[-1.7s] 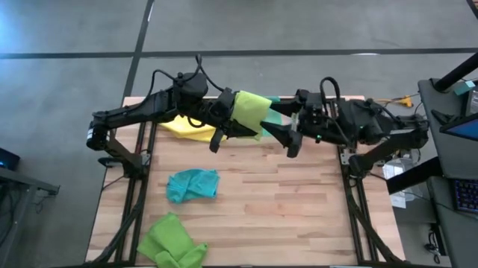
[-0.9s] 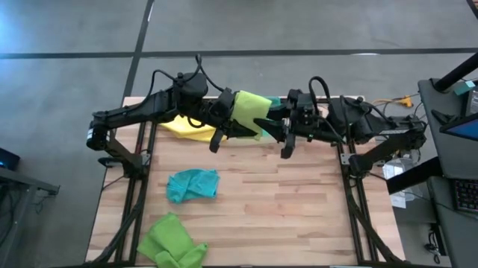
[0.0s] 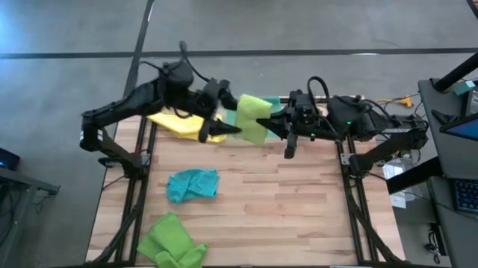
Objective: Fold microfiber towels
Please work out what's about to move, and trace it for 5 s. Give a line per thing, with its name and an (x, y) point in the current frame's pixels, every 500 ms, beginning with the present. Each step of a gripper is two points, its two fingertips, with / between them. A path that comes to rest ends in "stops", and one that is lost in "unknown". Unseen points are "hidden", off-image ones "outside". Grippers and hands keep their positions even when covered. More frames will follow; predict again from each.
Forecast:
folded lime green towel: (252, 118) (242, 120) (243, 112) (238, 107) (238, 112) (241, 118) (246, 119) (253, 119) (263, 119) stops
robot's left gripper: (247, 110)/(241, 128) (215, 100)/(210, 119) (223, 103)/(220, 121) (219, 95)/(217, 112) (192, 75)/(191, 94) (197, 77)/(197, 95) (198, 78)/(197, 96) stops
robot's right gripper: (256, 120)/(257, 119) (244, 119)/(244, 118) (246, 109)/(246, 109) (239, 104)/(239, 104) (236, 109)/(236, 109) (241, 112)/(241, 112) (247, 115)/(248, 114) (256, 112)/(256, 112) (265, 115)/(265, 115) (265, 114)/(269, 112) (265, 107)/(269, 104)

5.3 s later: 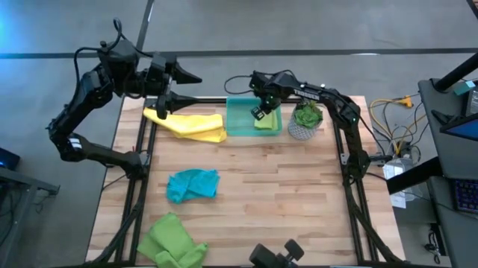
robot's left gripper: (202, 82)/(201, 99) (205, 81)/(203, 99) (205, 82)/(203, 99) (205, 82)/(203, 99) (206, 84)/(204, 100) (206, 84)/(204, 101) (206, 84)/(204, 101) (208, 85)/(205, 102) (208, 92)/(207, 109) (194, 139)/(196, 150) (186, 165)/(188, 176)
robot's right gripper: (266, 112)/(267, 111) (275, 119)/(275, 119) (261, 119)/(262, 119) (266, 126)/(266, 126) (268, 121)/(268, 121) (272, 118)/(272, 118) (276, 115)/(276, 115) (273, 110)/(273, 110) (277, 98)/(277, 98) (266, 135)/(266, 135) (259, 147)/(259, 147)

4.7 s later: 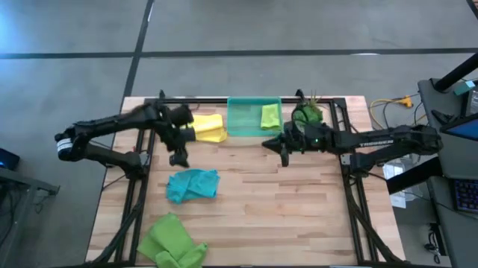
teal towel: (192, 185) (192, 185) (192, 185) (192, 185) (208, 176) (226, 154) (217, 157) (218, 138) (221, 113) (223, 89) (218, 76)
robot's left gripper: (186, 158)/(188, 169) (194, 163)/(196, 173) (198, 167)/(200, 174) (197, 172)/(197, 174) (208, 162)/(208, 162) (215, 139)/(215, 139) (212, 141)/(212, 141) (214, 108)/(214, 108) (205, 67)/(205, 67) (211, 53)/(211, 53) (203, 41)/(203, 41)
robot's right gripper: (261, 144)/(261, 144) (258, 146)/(258, 146) (243, 163)/(243, 163) (238, 165)/(238, 165) (241, 162)/(241, 162) (234, 143)/(234, 140) (231, 139)/(231, 131) (232, 139)/(231, 131) (229, 130)/(233, 116) (219, 119)/(225, 106) (220, 118)/(225, 107)

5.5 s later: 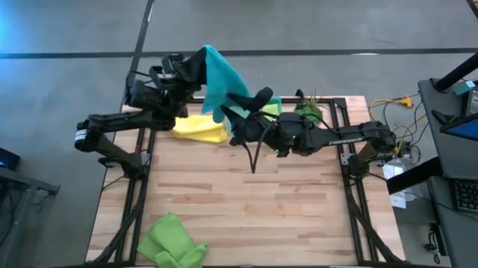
teal towel: (225, 84) (227, 85) (227, 84) (227, 84) (226, 84) (225, 83) (232, 77) (238, 72) (246, 93) (254, 114) (260, 136)
robot's left gripper: (208, 49)/(208, 49) (213, 51)/(213, 51) (214, 47)/(214, 47) (221, 50)/(221, 50) (217, 46)/(217, 46) (212, 46)/(212, 46) (224, 45)/(224, 45) (219, 38)/(219, 38) (210, 32)/(210, 32) (223, 43)/(223, 43) (240, 111)/(240, 111)
robot's right gripper: (222, 105)/(228, 94) (225, 99)/(233, 88) (229, 113)/(238, 101) (234, 96)/(245, 84) (220, 122)/(224, 111) (218, 122)/(220, 112) (221, 102)/(224, 94) (229, 84)/(231, 80) (242, 75)/(242, 75) (259, 96)/(259, 96) (280, 121)/(280, 121)

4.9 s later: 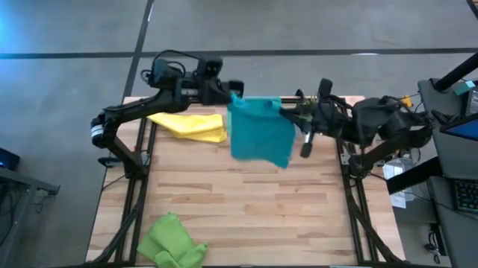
teal towel: (261, 131) (256, 154) (256, 197) (263, 217) (271, 211) (278, 206) (278, 204) stops
robot's left gripper: (235, 102)/(235, 102) (231, 141)/(231, 141) (215, 192)/(215, 192) (224, 189)/(224, 189) (249, 177)/(249, 177) (255, 165)/(254, 172) (266, 165)/(266, 176) (264, 168)/(264, 169) (257, 173)/(257, 173) stops
robot's right gripper: (279, 112)/(279, 112) (279, 148)/(279, 148) (276, 198)/(276, 198) (281, 198)/(281, 198) (275, 173)/(275, 173) (271, 169)/(271, 169) (269, 168)/(269, 168) (269, 168)/(269, 168) (267, 170)/(269, 166) (266, 171)/(268, 163) (257, 175)/(259, 166)

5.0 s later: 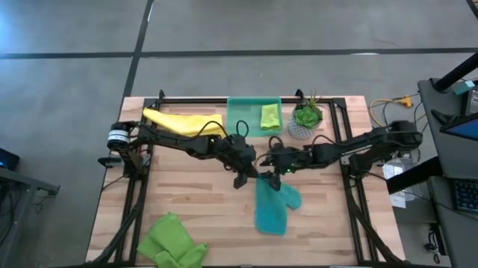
teal towel: (275, 203) (266, 202) (259, 201) (258, 201) (257, 204) (254, 212) (256, 221) (265, 231) (266, 223) (263, 206) (259, 191)
robot's left gripper: (259, 175)/(259, 175) (246, 181)/(246, 181) (224, 188)/(224, 188) (227, 188)/(227, 188) (225, 188)/(225, 188) (213, 197)/(213, 197) (199, 227)/(199, 227) (217, 208)/(217, 208) (251, 173)/(251, 175) (265, 169)/(266, 179) (265, 155)/(270, 163)
robot's right gripper: (257, 175)/(259, 166) (258, 179)/(259, 171) (272, 195)/(271, 187) (279, 196)/(278, 188) (278, 192)/(278, 192) (289, 201)/(289, 201) (304, 240)/(304, 240) (289, 221)/(289, 221) (274, 196)/(274, 196) (268, 172)/(268, 172) (265, 159)/(265, 159)

